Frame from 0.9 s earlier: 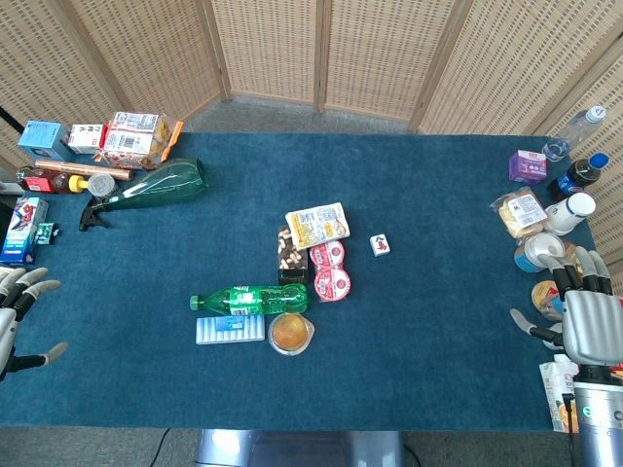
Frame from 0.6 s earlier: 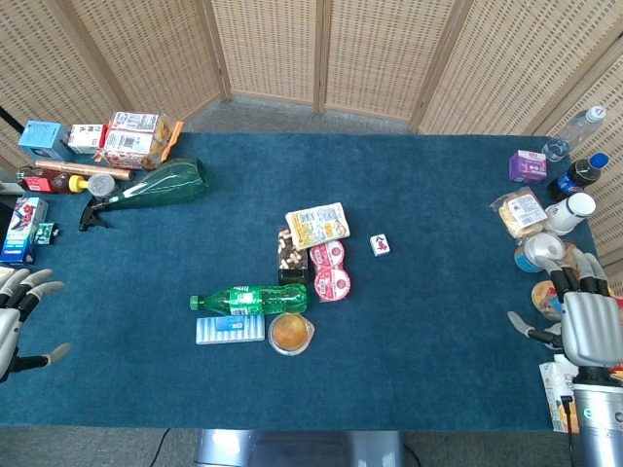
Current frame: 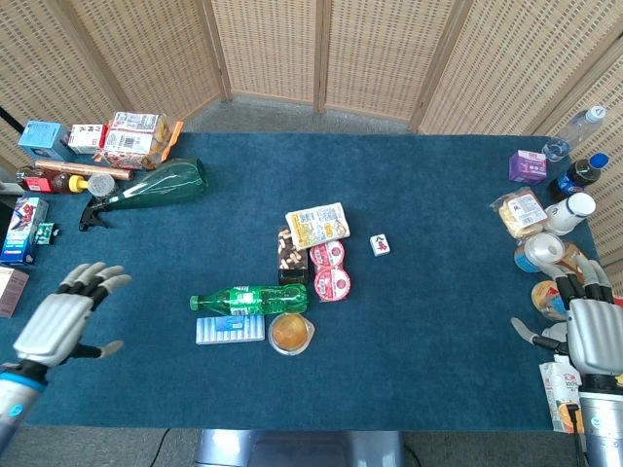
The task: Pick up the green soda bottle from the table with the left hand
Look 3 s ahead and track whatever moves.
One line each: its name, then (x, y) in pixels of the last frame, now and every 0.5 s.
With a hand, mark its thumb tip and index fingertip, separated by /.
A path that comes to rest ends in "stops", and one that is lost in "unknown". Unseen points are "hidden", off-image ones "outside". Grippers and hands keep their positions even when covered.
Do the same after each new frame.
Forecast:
green soda bottle: (251, 300) (251, 300) (251, 300) (250, 302) (242, 295) (232, 274) (216, 254)
dark brown snack box: (292, 255) (292, 255) (292, 255) (292, 255) (290, 247) (288, 242) (288, 242)
left robot hand: (122, 343)/(130, 278) (195, 338)/(213, 279) (229, 332)/(245, 275) (241, 325)/(256, 283) (239, 312)/(250, 276) (228, 292)/(235, 254) (210, 276)/(216, 232)
right robot hand: (512, 319)/(540, 265) (524, 323)/(554, 270) (532, 327)/(565, 273) (542, 328)/(578, 275) (546, 328)/(583, 275) (540, 327)/(576, 274) (534, 325)/(568, 272)

